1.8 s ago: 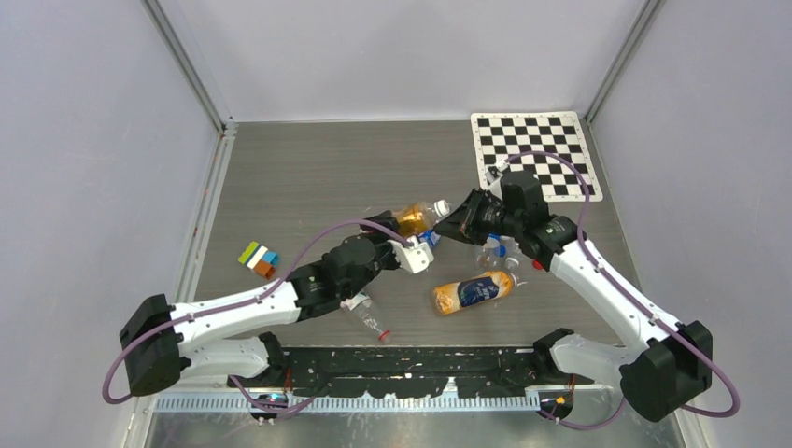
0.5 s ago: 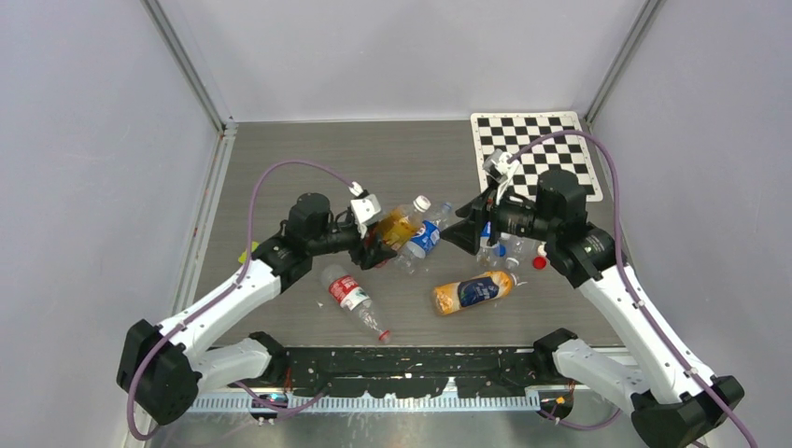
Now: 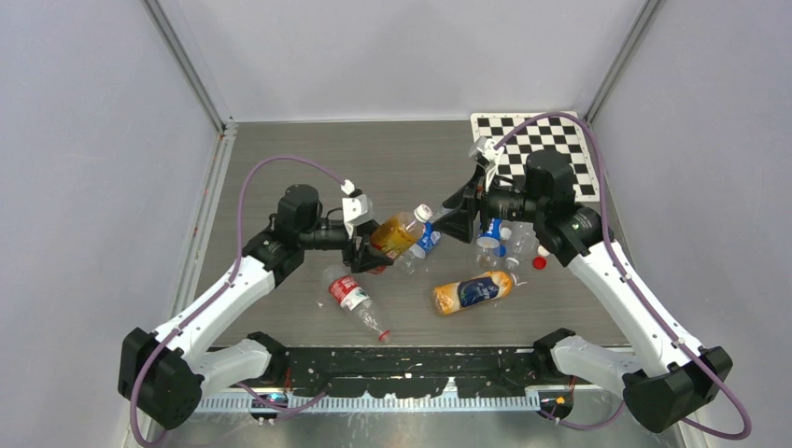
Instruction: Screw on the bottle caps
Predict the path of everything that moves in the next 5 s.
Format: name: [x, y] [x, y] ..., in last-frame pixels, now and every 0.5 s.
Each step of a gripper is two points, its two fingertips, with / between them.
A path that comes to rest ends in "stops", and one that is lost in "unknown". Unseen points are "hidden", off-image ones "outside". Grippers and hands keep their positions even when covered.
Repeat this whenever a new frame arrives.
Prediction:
amber tea bottle: [397, 236] [397, 241] [397, 243] [397, 241] [405, 239] [411, 236] [406, 245] [406, 259] [406, 262] [406, 261] [409, 251]
robot's left gripper: [389, 237]/[393, 259] [392, 241]/[393, 264] [393, 242]/[393, 266] [393, 240]/[394, 264] [393, 231]/[402, 256] [393, 228]/[402, 250] [383, 238]/[392, 263] [400, 256]/[403, 281] [401, 258]/[403, 283] [401, 258]/[404, 283] [392, 239]/[398, 264]
robot's right gripper: [433, 224]/[443, 204] [430, 223]/[435, 204] [428, 222]/[429, 207] [428, 220]/[428, 212] [432, 215]/[436, 212] [443, 222]/[448, 228] [444, 231]/[455, 219] [442, 241]/[447, 225] [442, 248]/[445, 234] [442, 245]/[443, 241] [438, 238]/[443, 240]

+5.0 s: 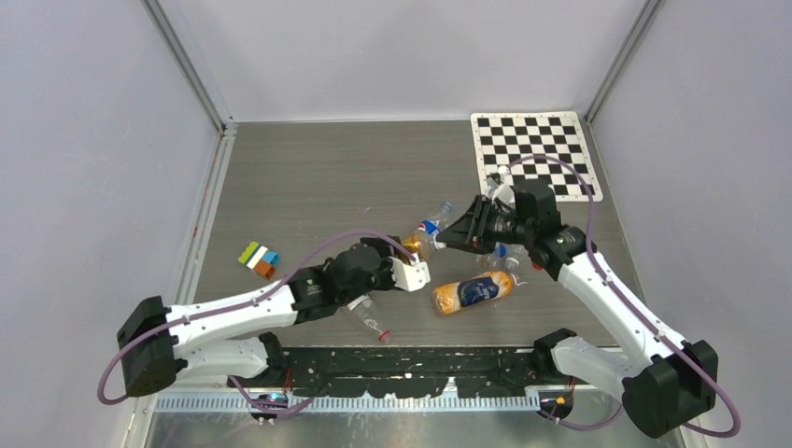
amber tea bottle: [410, 250] [405, 235] [403, 243] [403, 261] [403, 266] [403, 264] [405, 255] [405, 244] [402, 237] [412, 232] [409, 220]
robot's left gripper: [391, 238]/[398, 262] [393, 226]/[400, 247] [380, 240]/[389, 265] [397, 260]/[400, 285] [398, 262]/[401, 287] [399, 263]/[401, 288] [393, 241]/[400, 267] [391, 229]/[398, 252] [383, 235]/[399, 255] [398, 232]/[415, 251] [386, 224]/[410, 247]
robot's right gripper: [438, 238]/[443, 242] [444, 221]/[448, 230] [442, 232]/[453, 222] [439, 242]/[445, 227] [440, 250]/[443, 238] [439, 249]/[441, 242] [434, 231]/[438, 229] [433, 220]/[438, 226] [439, 195]/[451, 201] [417, 208]/[432, 211] [412, 200]/[423, 200]

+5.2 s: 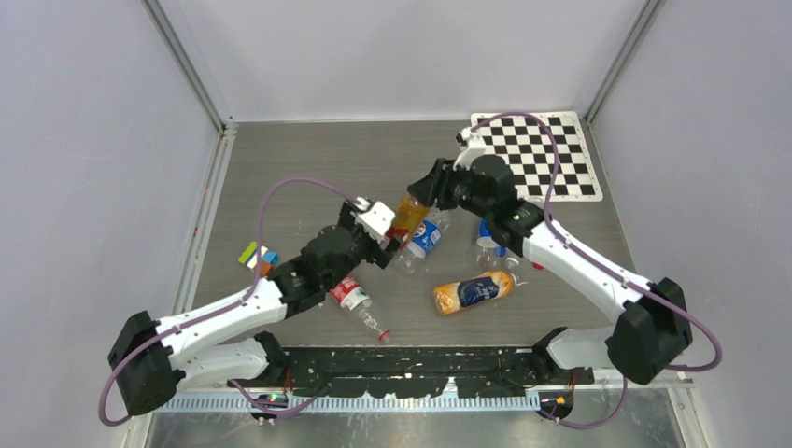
amber tea bottle: [408, 217] [428, 169] [436, 148] [436, 146] [436, 145] [435, 142] [437, 137] stops
robot's left gripper: [368, 211]/[397, 234] [332, 206]/[364, 230] [329, 217]/[360, 241] [329, 218]/[359, 242] [329, 218]/[359, 243] [336, 225]/[365, 249] [332, 240]/[355, 272] [338, 248]/[350, 287] [343, 241]/[366, 271] [350, 247]/[379, 263] [349, 256]/[380, 267]
robot's right gripper: [412, 187]/[425, 186] [434, 131]/[449, 129] [429, 125]/[443, 122] [428, 124]/[443, 122] [424, 128]/[447, 123] [443, 128]/[473, 124] [497, 154]/[536, 161] [485, 169]/[523, 175] [456, 142]/[490, 149] [432, 131]/[461, 144] [424, 133]/[448, 149]

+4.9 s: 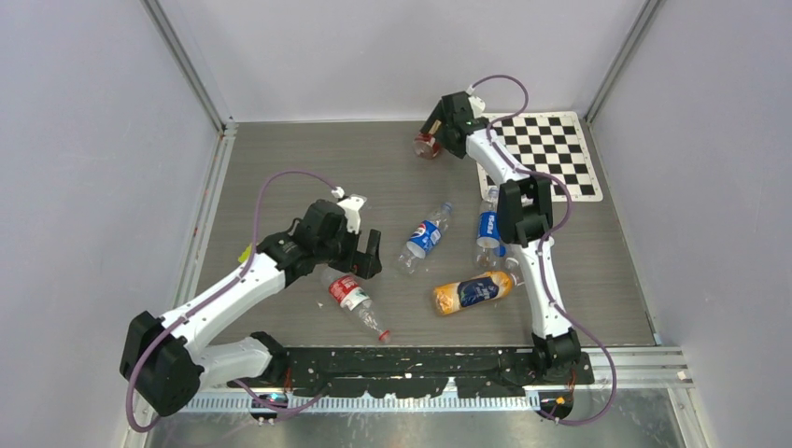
amber tea bottle: [432, 135] [429, 131] [415, 160] [379, 157] [371, 166] [369, 173] [362, 169] [349, 162] stops
robot's left gripper: [349, 256]/[380, 267] [347, 257]/[380, 265] [334, 227]/[369, 229] [331, 170]/[364, 163] [338, 154]/[362, 141] [345, 149]/[355, 143] [349, 143]/[358, 140] [334, 131]/[345, 131] [337, 138]/[347, 138] [331, 144]/[341, 143] [329, 144]/[342, 143]
robot's right gripper: [426, 133]/[450, 149] [417, 142]/[435, 152] [409, 174]/[429, 177] [386, 187]/[404, 176] [378, 203]/[394, 187] [376, 206]/[392, 189] [377, 206]/[395, 188] [415, 207]/[446, 189] [444, 211]/[481, 196] stops

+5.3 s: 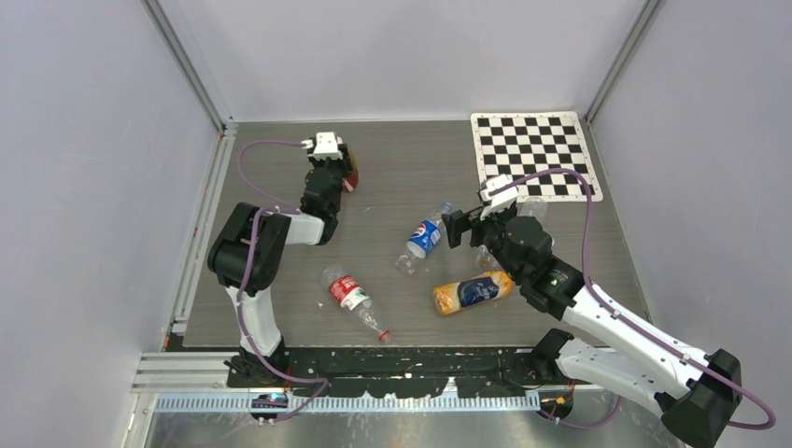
clear bottle with red label: [354, 301] [354, 301] [354, 301] [354, 301] [354, 301] [354, 301] [359, 296] [367, 280] [363, 264] [350, 267] [346, 286]
robot's left gripper: [329, 144]/[343, 143] [321, 145]/[351, 144] [308, 145]/[344, 143] [320, 177]/[347, 208] [338, 255]/[337, 293] [361, 289]/[345, 321] [359, 289]/[348, 315] [376, 265]/[382, 286] [368, 254]/[381, 269] [346, 255]/[364, 267] [338, 278]/[361, 286]
robot's right gripper: [444, 214]/[480, 199] [444, 214]/[480, 199] [447, 220]/[483, 204] [466, 218]/[505, 206] [474, 219]/[512, 209] [473, 224]/[511, 214] [476, 225]/[513, 216] [473, 223]/[511, 218] [485, 215]/[525, 223] [534, 237]/[563, 261] [545, 257]/[555, 269]

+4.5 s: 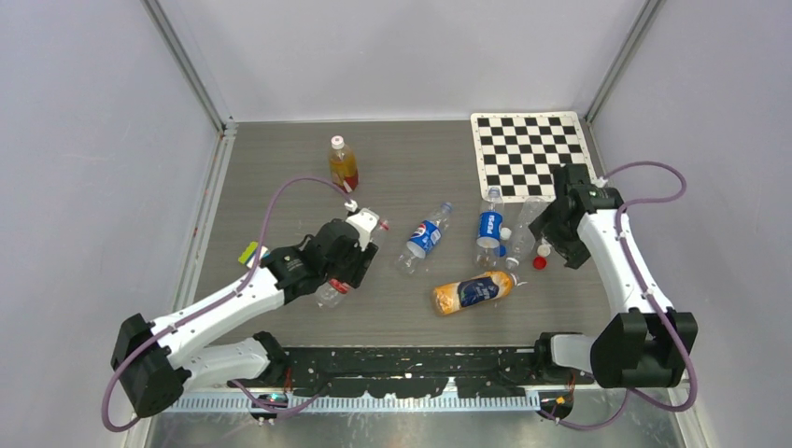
clear bottle with red label: [349, 267] [345, 288] [347, 293] stops
red bottle cap: [538, 262] [538, 262] [543, 263] [547, 261] [547, 259] [547, 259] [547, 259] [547, 259] hidden [712, 444] [712, 444]
robot's left gripper: [345, 257]/[364, 269] [338, 280]/[361, 287] [335, 283]/[368, 290] [334, 273]/[370, 279] [333, 257]/[368, 268] [333, 258]/[368, 271] [332, 261]/[366, 274] stops
robot's right gripper: [540, 240]/[567, 264] [543, 258]/[554, 270] [539, 267]/[544, 273] [543, 259]/[553, 269] [554, 258]/[563, 268] [551, 250]/[568, 271] [545, 254]/[559, 270] [542, 255]/[552, 265] [547, 258]/[549, 260] [549, 252]/[559, 262] [547, 249]/[560, 263]

